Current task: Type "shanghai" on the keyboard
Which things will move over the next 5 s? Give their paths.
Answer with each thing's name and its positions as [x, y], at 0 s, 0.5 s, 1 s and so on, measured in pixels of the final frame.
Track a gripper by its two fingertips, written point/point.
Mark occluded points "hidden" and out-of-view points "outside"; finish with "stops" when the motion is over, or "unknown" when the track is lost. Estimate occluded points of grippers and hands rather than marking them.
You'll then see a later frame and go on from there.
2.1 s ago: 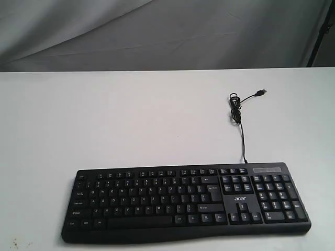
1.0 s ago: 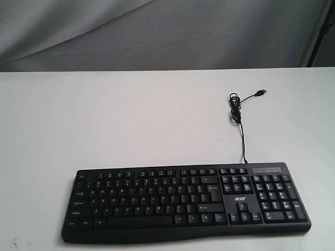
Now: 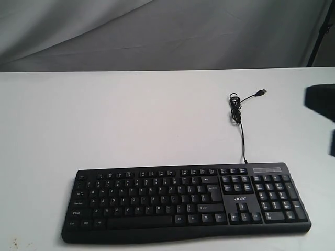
robot's right gripper: [301, 96]/[301, 96] [147, 127]/[147, 127] [105, 167]/[105, 167] [85, 173]/[85, 173] [95, 188]/[95, 188] [97, 192]/[97, 192] [96, 195]/[96, 195] [97, 196]/[97, 196] [97, 197]/[97, 197] [132, 197]/[132, 197] [140, 187]/[140, 187]

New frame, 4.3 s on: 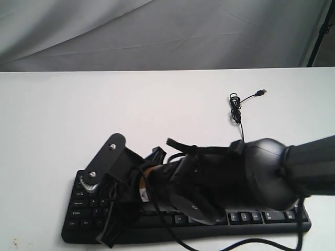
robot's right gripper: [110, 194]/[110, 194] [137, 191]/[137, 191] [139, 188]/[139, 188] [140, 192]/[140, 192] [142, 194]/[142, 194] [139, 196]/[139, 196] [106, 183]/[106, 183] [86, 197]/[86, 197] [86, 198]/[86, 198] [87, 197]/[87, 197] [86, 194]/[86, 194]

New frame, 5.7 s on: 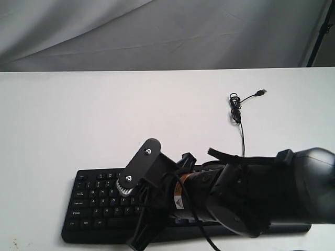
robot's right gripper: [138, 199]/[138, 199] [141, 198]/[141, 198] [144, 205]/[144, 205] [143, 205]/[143, 205] [133, 190]/[133, 190] [131, 193]/[131, 193] [129, 195]/[129, 195] [128, 195]/[128, 195] [128, 196]/[128, 196] [134, 194]/[134, 194] [138, 195]/[138, 195]

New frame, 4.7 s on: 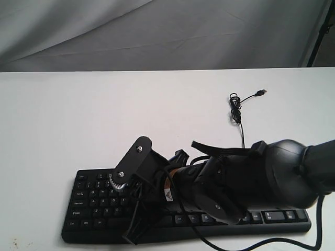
robot's right gripper: [135, 195]/[135, 195] [141, 193]/[141, 193] [140, 194]/[140, 194] [130, 188]/[130, 188] [89, 191]/[89, 191] [87, 200]/[87, 200] [87, 199]/[87, 199] [132, 183]/[132, 183] [148, 179]/[148, 179] [156, 185]/[156, 185] [157, 184]/[157, 184]

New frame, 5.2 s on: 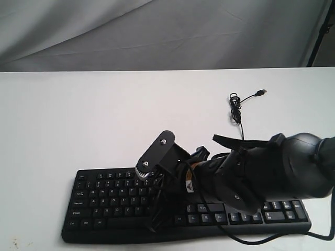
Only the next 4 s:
robot's right gripper: [157, 187]/[157, 187] [156, 186]/[156, 186] [176, 173]/[176, 173] [214, 198]/[214, 198] [261, 185]/[261, 185] outside outside stops

